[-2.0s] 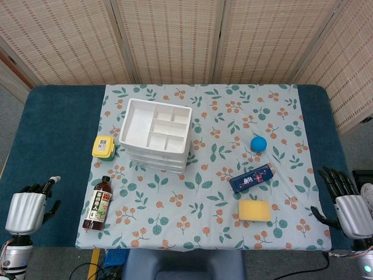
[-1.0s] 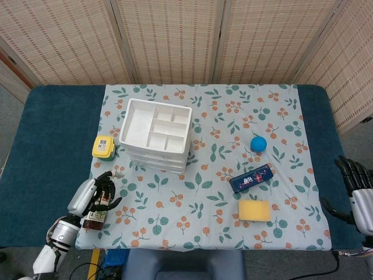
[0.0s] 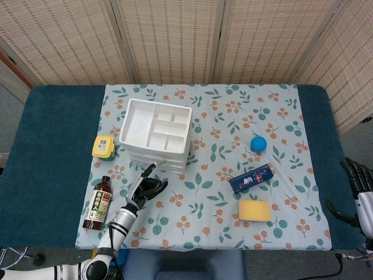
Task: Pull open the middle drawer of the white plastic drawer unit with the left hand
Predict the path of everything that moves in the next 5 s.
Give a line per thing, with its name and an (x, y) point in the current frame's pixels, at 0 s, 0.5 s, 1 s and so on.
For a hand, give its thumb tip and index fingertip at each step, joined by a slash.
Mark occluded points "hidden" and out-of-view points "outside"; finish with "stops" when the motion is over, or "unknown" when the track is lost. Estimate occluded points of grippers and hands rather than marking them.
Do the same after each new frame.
left robot hand: (167, 182)/(164, 161) (166, 177)/(162, 158) (161, 172)/(157, 156) (161, 169)/(156, 154) (161, 165)/(155, 153) (161, 164)/(154, 153) (160, 164)/(154, 154) (159, 168)/(152, 158) (160, 173)/(153, 162) (156, 180)/(142, 165) (146, 192)/(142, 168)

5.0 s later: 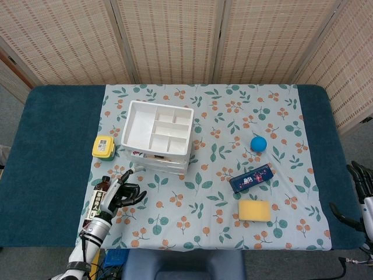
clear plastic middle drawer: (159, 150) (159, 150) (159, 150) (159, 150) (158, 152) (157, 158) (156, 165) stops
small black block: (159, 155) (159, 155) (159, 155) (159, 155) (159, 159) (158, 167) (157, 175) (156, 178) stops
white mahjong tile: (138, 152) (138, 152) (138, 152) (138, 152) (137, 157) (136, 166) (135, 173) (134, 177) stops
short wooden pencil: (159, 159) (159, 159) (159, 159) (159, 159) (158, 164) (158, 173) (156, 180) (156, 184) stops
left robot hand: (146, 192)/(142, 168) (142, 189)/(142, 163) (143, 181)/(143, 156) (144, 180)/(142, 154) (144, 182)/(142, 158) (143, 188)/(142, 167) (142, 195)/(142, 175) (140, 198)/(141, 177) (136, 199)/(138, 173) (133, 186)/(140, 166) (136, 177)/(150, 162)

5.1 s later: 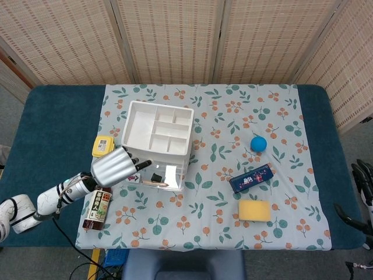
left robot hand: (137, 175)/(153, 162) (149, 178)/(163, 173) (152, 178)/(166, 175) (153, 179)/(165, 177) (154, 179)/(167, 180) (155, 180)/(167, 182) (155, 180)/(166, 182) (155, 181)/(166, 184) (156, 181)/(166, 183) (157, 181)/(167, 183) (159, 178)/(169, 180)

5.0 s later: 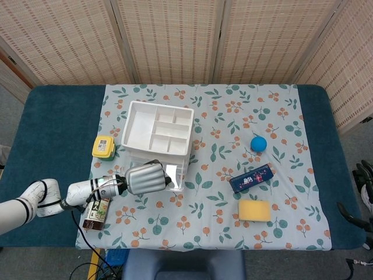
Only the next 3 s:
small black block: hidden hidden hidden (85, 171) (88, 172) (96, 171) (102, 170)
left robot hand: (159, 178)/(169, 180) (146, 173)/(156, 167) (104, 170)/(111, 158) (85, 177)/(89, 163) (87, 178)/(90, 164) (93, 176)/(95, 160) (93, 175)/(95, 151)

